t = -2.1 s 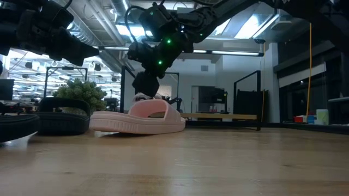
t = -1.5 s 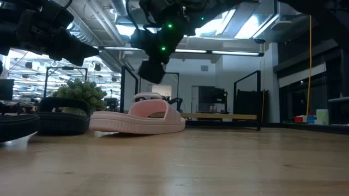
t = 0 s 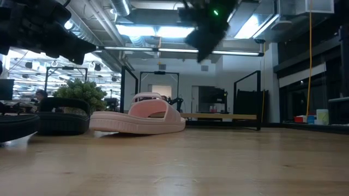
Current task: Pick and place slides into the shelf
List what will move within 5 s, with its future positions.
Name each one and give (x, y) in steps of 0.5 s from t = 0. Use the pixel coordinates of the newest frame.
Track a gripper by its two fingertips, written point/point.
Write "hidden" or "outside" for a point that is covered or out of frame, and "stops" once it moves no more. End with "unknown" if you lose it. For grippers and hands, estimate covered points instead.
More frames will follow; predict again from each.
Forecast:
pink slide sandal: (140, 120) (140, 120) (140, 120) (140, 120) (140, 120) (140, 120) (140, 120) (140, 120) (140, 120) (141, 119) (145, 111)
robot's left gripper: (95, 48)/(95, 48) (94, 53)/(94, 53) (112, 67)/(112, 67) (129, 93)/(129, 93) (141, 94)/(141, 94) (139, 93)/(137, 96) (140, 93)/(138, 98) (139, 95)/(137, 100) (141, 106)/(138, 112) (140, 108)/(140, 109) (150, 99)/(150, 99)
robot's right gripper: (200, 66)/(200, 66) (216, 76)/(216, 76) (217, 74)/(217, 74) (219, 82)/(219, 82) (218, 81)/(218, 81) (217, 73)/(217, 73) (215, 67)/(215, 67) (235, 54)/(235, 54) (235, 55)/(235, 55) (235, 55)/(235, 55) (235, 52)/(234, 52)

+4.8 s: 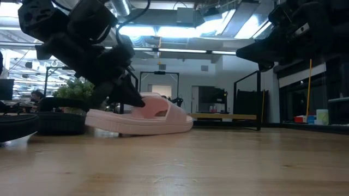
pink slide sandal: (142, 118) (150, 100) (149, 84) (148, 73) (146, 61) (145, 57) (143, 59) (143, 59) (151, 66) (158, 73) (173, 74)
robot's left gripper: (145, 104)/(144, 105) (157, 89)/(157, 89) (161, 77)/(161, 77) (160, 72)/(160, 72) (160, 57)/(160, 57) (161, 56)/(161, 56) (160, 54)/(160, 54) (161, 53)/(161, 53) (162, 53)/(160, 53) (167, 54)/(165, 55) (154, 43)/(151, 44)
robot's right gripper: (235, 55)/(235, 55) (238, 46)/(238, 47) (221, 53)/(221, 53) (225, 43)/(222, 41) (232, 44)/(225, 39) (219, 50)/(212, 42) (201, 56)/(194, 46) (196, 50)/(192, 46) (193, 43)/(193, 43) (193, 53)/(193, 52) (203, 58)/(203, 58)

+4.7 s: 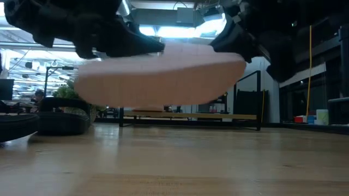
pink slide sandal: (161, 76) (181, 66) (203, 48) (195, 53) (185, 59) (187, 73) (190, 80) (192, 92) (190, 99) (185, 100) (183, 101)
robot's left gripper: (163, 47)/(161, 49) (146, 34)/(143, 35) (137, 44)/(136, 44) (131, 59)/(131, 59) (128, 65)/(128, 65) (124, 70)/(124, 70) (122, 73)/(122, 73) stops
robot's right gripper: (197, 61)/(197, 61) (211, 48)/(212, 48) (221, 33)/(221, 33) (210, 33)/(210, 32) (194, 46)/(194, 45) (191, 62)/(191, 61) (198, 65)/(198, 64) (200, 79)/(200, 79) (193, 88)/(193, 88) (187, 89)/(187, 89) (182, 93)/(182, 93)

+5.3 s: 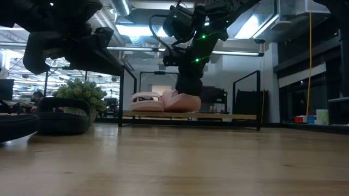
pink slide sandal: (182, 102) (181, 102) (177, 102) (176, 102) stops
pink slide sandal: (147, 102) (147, 102) (143, 102) (143, 102) (142, 102) stops
robot's right gripper: (179, 95)/(179, 95) (178, 96)/(178, 95) (173, 97)/(174, 97) (172, 100)/(174, 94) (167, 97)/(170, 91) (164, 94)/(167, 89) (162, 95)/(165, 90) (158, 86)/(161, 82) (166, 55)/(166, 55) (190, 72)/(190, 72) (211, 55)/(211, 55)

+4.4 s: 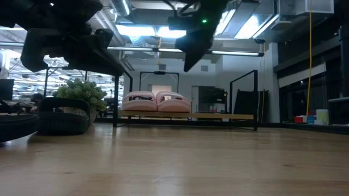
robot's left gripper: (121, 74)/(121, 74) (121, 73)/(121, 73) (124, 68)/(124, 68) (130, 57)/(130, 57) (128, 59)/(128, 59) (84, 57)/(84, 57) (16, 22)/(16, 22) outside outside outside outside
robot's right gripper: (185, 72)/(185, 72) (206, 56)/(206, 56) (224, 54)/(224, 55) (239, 56)/(239, 56) (254, 63)/(254, 63) (253, 62)/(253, 63) stops

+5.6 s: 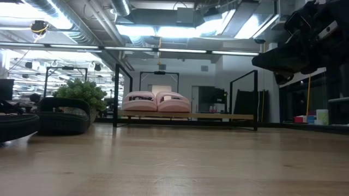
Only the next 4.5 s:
black slide sandal: (8, 127) (8, 127) (8, 127) (8, 127) (8, 127) (11, 128) (17, 115) (29, 78) (83, 32) (152, 24)
robot's left gripper: outside outside outside outside outside outside outside outside (97, 27)/(97, 27) (158, 22)/(158, 22)
robot's right gripper: (252, 63)/(251, 64) (252, 63)/(251, 64) (252, 64)/(251, 65) (252, 66)/(251, 67) (252, 66)/(251, 67) (252, 66)/(251, 67) (252, 66)/(251, 67) (253, 69)/(252, 70) (254, 76)/(253, 77) (254, 76)/(253, 77)

